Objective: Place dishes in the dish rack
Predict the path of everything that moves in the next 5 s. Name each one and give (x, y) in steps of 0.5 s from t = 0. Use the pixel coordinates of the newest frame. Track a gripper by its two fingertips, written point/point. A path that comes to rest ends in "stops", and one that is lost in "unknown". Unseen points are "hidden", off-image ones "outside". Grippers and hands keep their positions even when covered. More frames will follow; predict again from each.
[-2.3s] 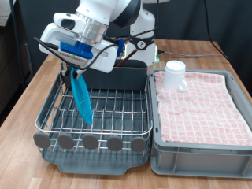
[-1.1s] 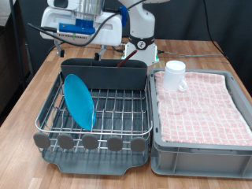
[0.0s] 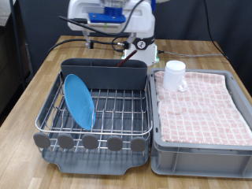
gripper: (94, 49)/(125, 49) (131, 52)/(161, 52) (153, 54)/(181, 51) (162, 44)/(187, 41) (173, 31)/(196, 28) (174, 34)/(197, 31) (178, 47)/(201, 43) (183, 59)/(205, 54) (182, 67)/(202, 61) (181, 68)/(201, 63) (181, 72)/(201, 67)

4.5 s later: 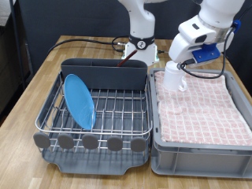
white mug: (175, 76) (175, 76) (175, 76) (175, 76) (175, 76) (175, 76) (175, 76) (174, 74) (174, 71) (173, 65) (170, 64)
gripper: (181, 68)/(201, 63) (181, 72)/(201, 67) (179, 79)/(198, 73) (177, 84)/(195, 77) (174, 86)/(191, 80) (173, 88)/(189, 82) (178, 86)/(184, 84) (181, 85)/(183, 84) (183, 77)/(185, 76) (181, 68)/(183, 68) (179, 71)/(181, 71)

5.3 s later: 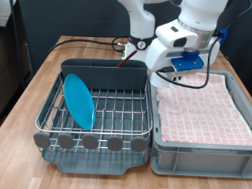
white mug: (163, 72) (158, 80) (157, 83) (158, 88) (155, 98) (150, 108) (145, 119) (142, 130) (143, 140) (141, 151) (141, 153)
gripper: (172, 80)/(174, 80) (164, 89)/(167, 89) (164, 89)/(167, 89) (166, 94)/(169, 94) (162, 105)/(165, 106) (156, 115)/(159, 116) (148, 125)/(151, 125) (147, 135)/(150, 136) (147, 144)/(150, 144) (144, 149)/(152, 149) (138, 144)/(166, 142)

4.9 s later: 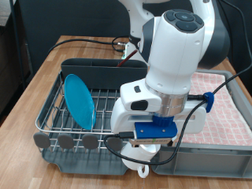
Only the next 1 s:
gripper: (141, 146)/(162, 145) (139, 134)/(172, 132) (145, 113)/(179, 112)

